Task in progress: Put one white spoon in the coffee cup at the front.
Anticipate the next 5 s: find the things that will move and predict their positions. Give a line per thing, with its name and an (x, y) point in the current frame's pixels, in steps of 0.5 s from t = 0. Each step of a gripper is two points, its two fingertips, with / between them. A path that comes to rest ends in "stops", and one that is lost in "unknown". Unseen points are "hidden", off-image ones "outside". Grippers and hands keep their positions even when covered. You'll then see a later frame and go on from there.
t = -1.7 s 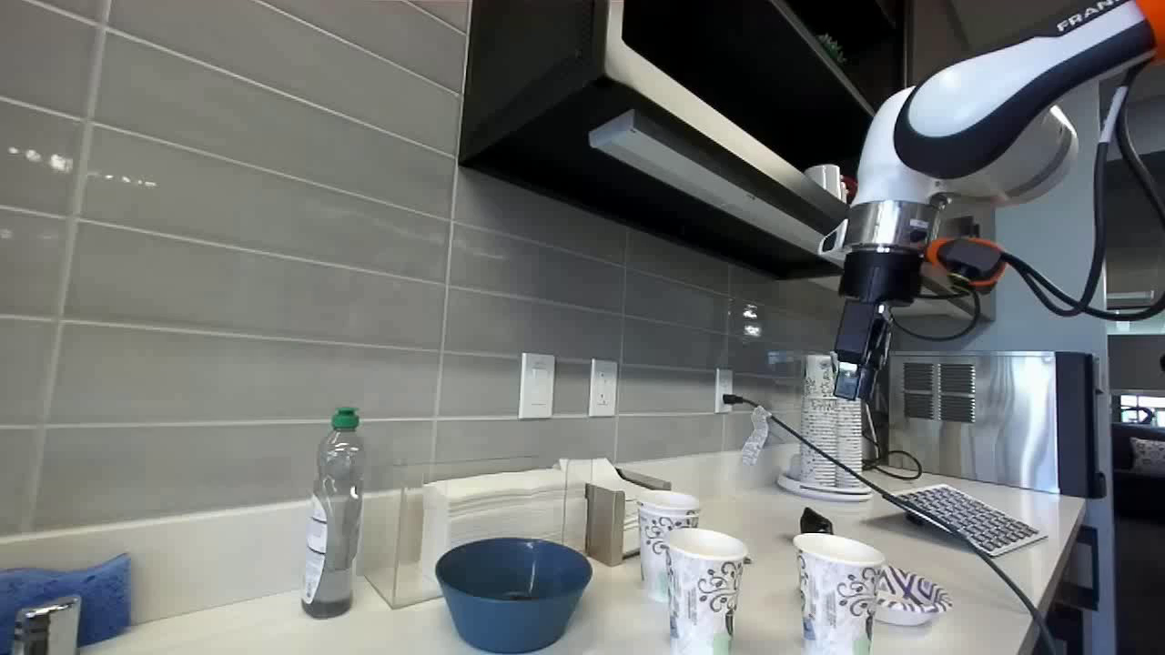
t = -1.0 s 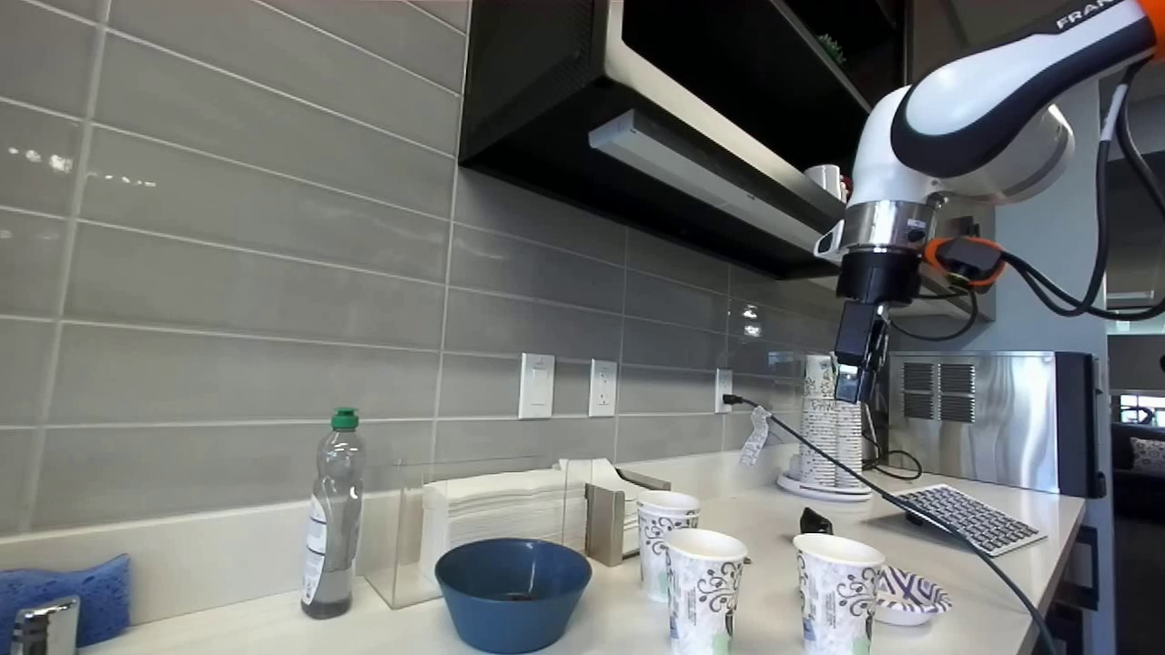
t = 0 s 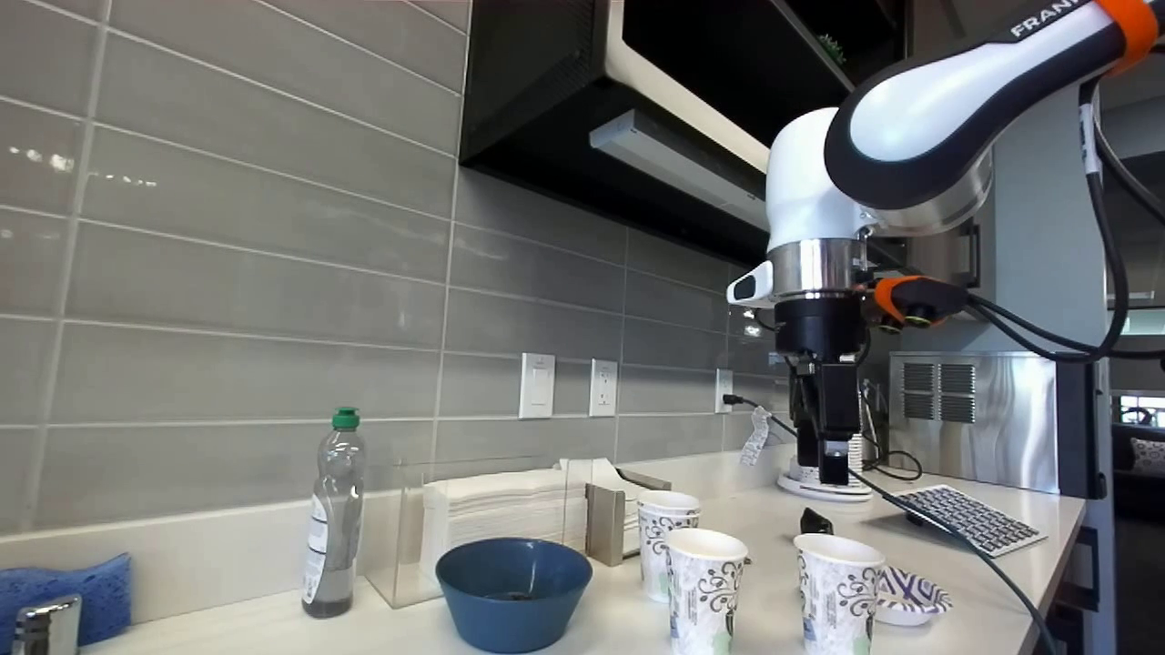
gripper: (812, 465)/(833, 482) (796, 472)/(815, 494) (797, 530)/(824, 568) (805, 563)/(836, 609) (810, 605)/outside outside outside outside outside outside outside

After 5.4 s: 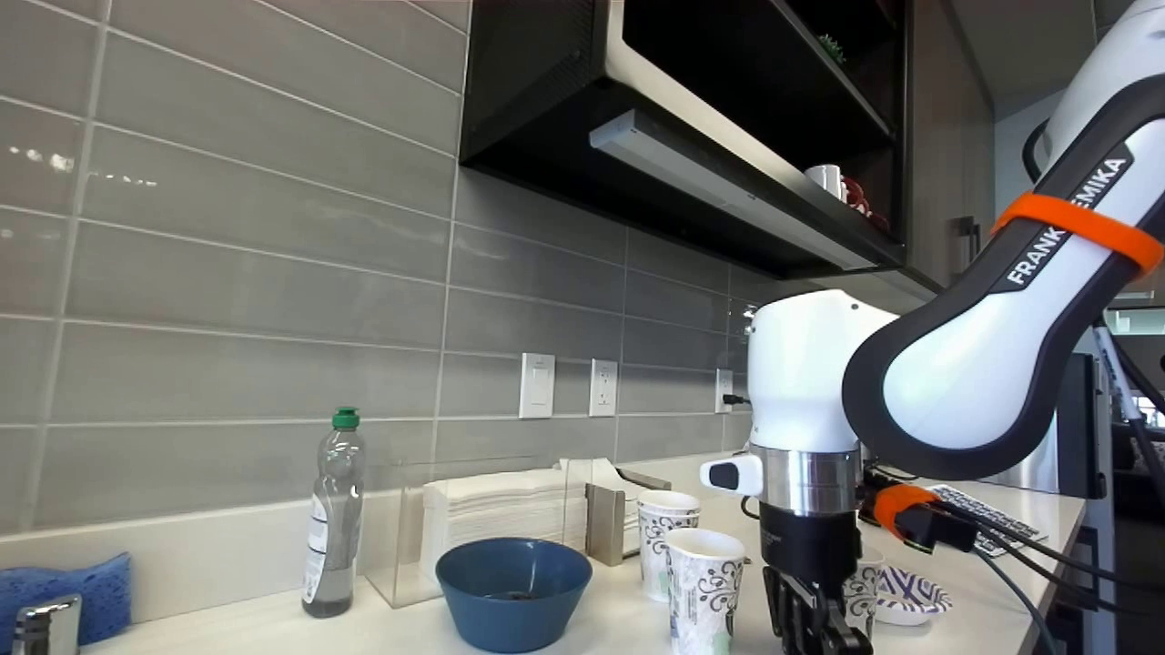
white plastic spoon: hidden hidden hidden hidden hidden (863, 500) (864, 502) (854, 501) (828, 496) (810, 498) (800, 507)
white plastic spoon: hidden hidden hidden hidden hidden (868, 497) (870, 498) (861, 499) (836, 495) (817, 498) (807, 507)
gripper: outside outside outside outside (851, 594)/(861, 602) (855, 505)/(863, 511) (853, 497)/(861, 503) (851, 500)/(858, 506) (821, 490)/(826, 496) (803, 493)/(807, 497) (793, 500)/(796, 505)

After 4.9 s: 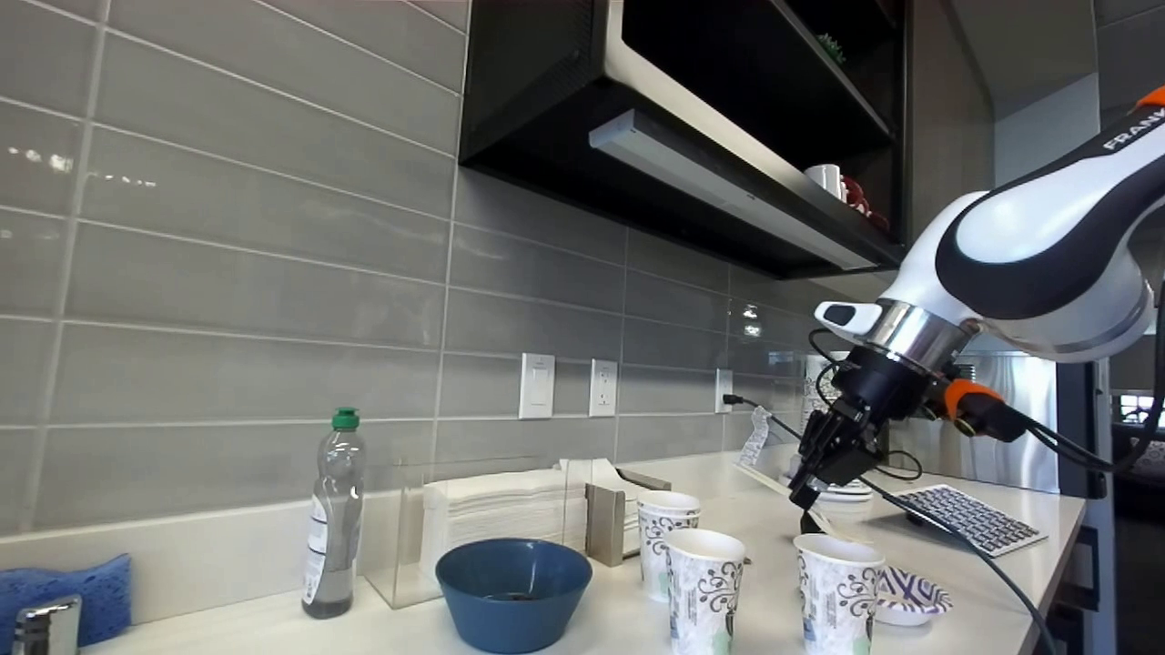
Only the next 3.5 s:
white plastic spoon: (801, 506) (797, 510) (799, 520) (802, 533) (815, 566) stops
white plastic spoon: (808, 506) (805, 510) (806, 520) (810, 534) (832, 568) stops
gripper: (795, 499)/(798, 504) (791, 505)/(795, 509) (793, 519)/(796, 524) (793, 526)/(798, 534) (791, 512)/(807, 537) (797, 491)/(818, 524) (833, 464)/(864, 497) (886, 438)/(932, 461)

